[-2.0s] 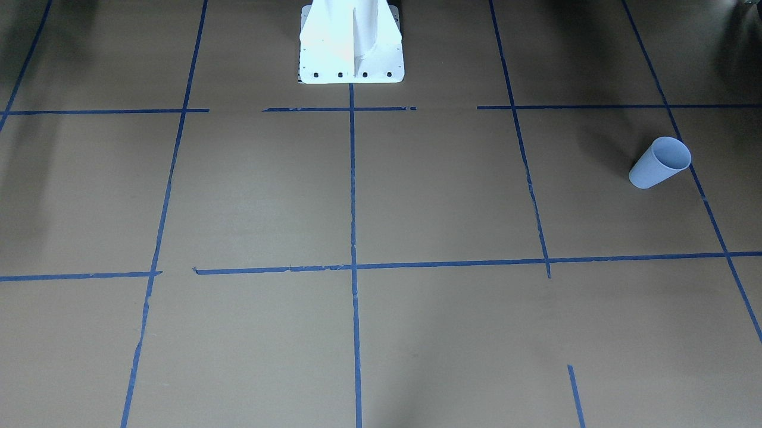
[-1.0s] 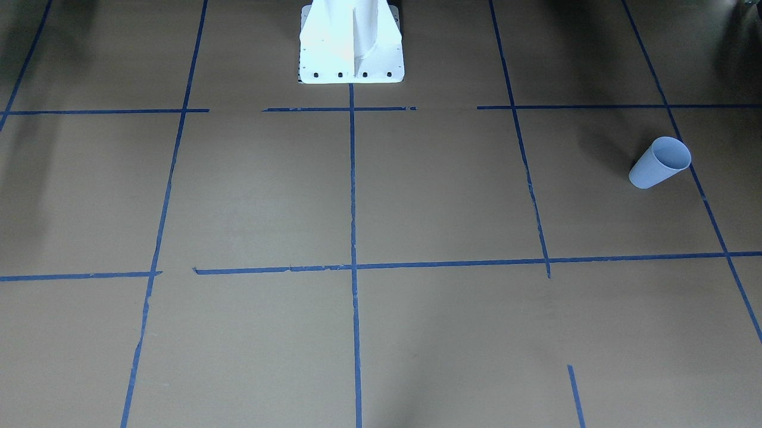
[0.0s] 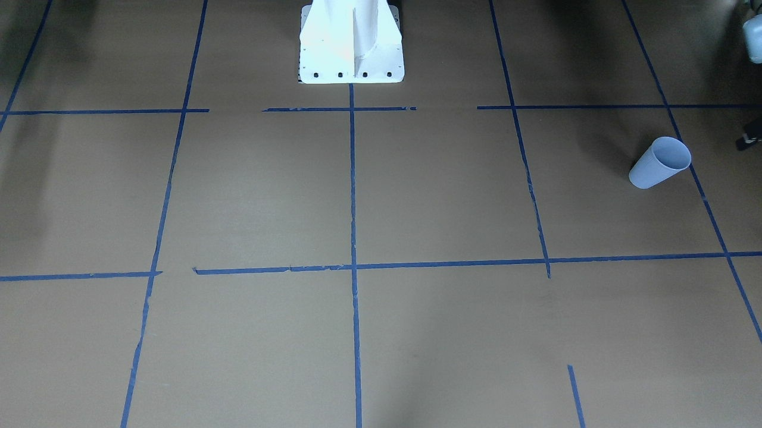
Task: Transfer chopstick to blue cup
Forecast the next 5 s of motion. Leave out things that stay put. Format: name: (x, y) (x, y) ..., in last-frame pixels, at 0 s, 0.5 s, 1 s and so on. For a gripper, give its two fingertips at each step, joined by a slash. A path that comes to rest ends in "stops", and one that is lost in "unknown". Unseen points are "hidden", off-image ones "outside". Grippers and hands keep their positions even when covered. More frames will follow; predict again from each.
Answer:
blue cup: (660, 163) (660, 163) (660, 163) (660, 163) (660, 163) (606, 168) (504, 176) (389, 164) (362, 169) (357, 171) (354, 171)
robot's left gripper: outside/(747, 147) (746, 157)/(705, 155) (723, 160)/(683, 157) (705, 162)/(667, 158) (686, 165)/(671, 163) (642, 174)/(640, 174) (501, 171)/(499, 172) (397, 160)/(395, 160) (377, 163)/(374, 163) (370, 162)/(368, 162) (370, 165)/(358, 165)

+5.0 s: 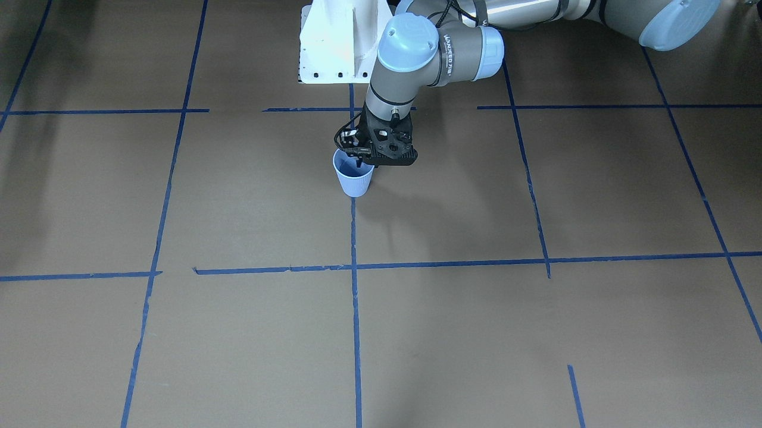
robot's left gripper: (370, 165)/(357, 165) (375, 158)/(333, 156) (383, 160)/(341, 158) (385, 160)/(343, 159) (384, 159)/(342, 157) (384, 157)/(341, 154) (384, 156)/(342, 153) (384, 156)/(341, 153) (384, 157)/(342, 154) (386, 159)/(344, 156) (430, 183)/(388, 182)
robot's right gripper: outside outside outside outside outside outside outside outside outside outside (37, 94)/(33, 96)

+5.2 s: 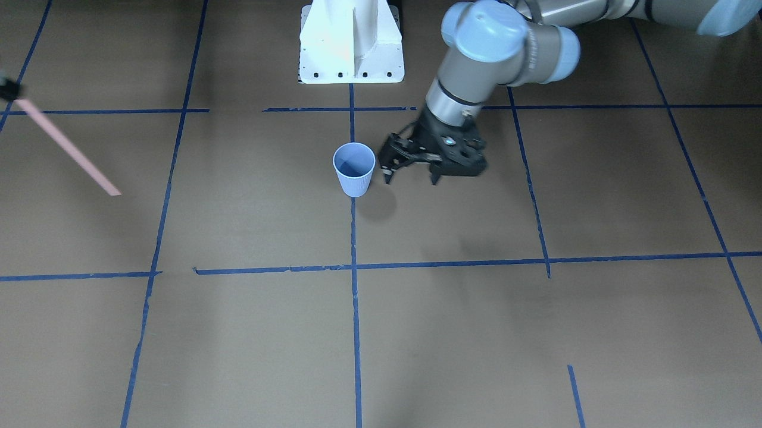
pink chopstick: (65, 145) (178, 140) (290, 136) (348, 138) (352, 143) (357, 138) stops
robot's left gripper: (457, 191)/(414, 190) (523, 190)/(481, 187) (531, 189)/(490, 186) (531, 189)/(489, 186) (531, 189)/(489, 186) (549, 187)/(508, 184) (648, 184)/(605, 176) (747, 176)/(700, 164) outside/(717, 159) stops
robot's right gripper: (113, 88)/(109, 90) (278, 76)/(274, 77) (329, 90)/(324, 91) (333, 102)/(329, 102) (336, 116)/(329, 116) (318, 127)/(284, 125) (150, 168)/(105, 171) outside outside outside outside

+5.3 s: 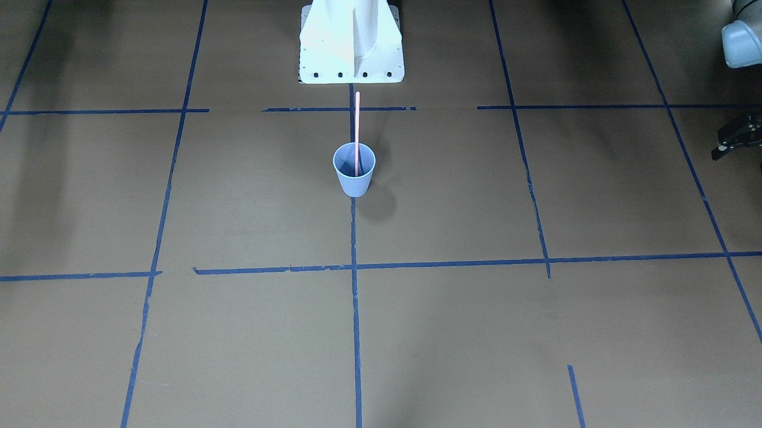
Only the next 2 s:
robot's left gripper: (760, 170)/(715, 158) outside/(741, 155) outside outside outside

